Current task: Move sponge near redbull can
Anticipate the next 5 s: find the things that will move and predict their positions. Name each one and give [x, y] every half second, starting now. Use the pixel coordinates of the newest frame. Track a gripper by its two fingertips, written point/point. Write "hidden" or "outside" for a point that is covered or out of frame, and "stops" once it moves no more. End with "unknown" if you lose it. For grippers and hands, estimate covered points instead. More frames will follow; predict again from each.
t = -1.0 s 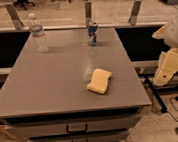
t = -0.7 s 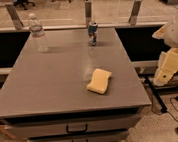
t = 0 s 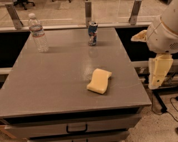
yellow sponge: [99, 81] [99, 81] [99, 81] [99, 81] [99, 81] [99, 81] [99, 81] [99, 81] [98, 80] [96, 78] [95, 72]
robot gripper: [131, 40]/[151, 88] [114, 46]/[145, 91] [105, 45]/[141, 87] [95, 49]/[133, 87] [83, 58]/[125, 89] [77, 65]/[121, 89] [73, 69]/[117, 87] [80, 74]/[111, 86] [90, 77]/[108, 85] [88, 75]/[105, 82] [88, 70]/[104, 77]

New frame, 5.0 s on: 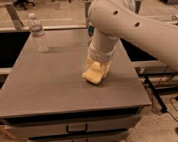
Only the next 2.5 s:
yellow sponge: [95, 72] [95, 57] [98, 45] [101, 41] [103, 45] [101, 49]
robot gripper: [88, 70]/[104, 77] [89, 54]/[103, 62] [92, 43]/[105, 51] [96, 39]/[108, 46] [98, 43]/[110, 50] [92, 37]/[112, 55]

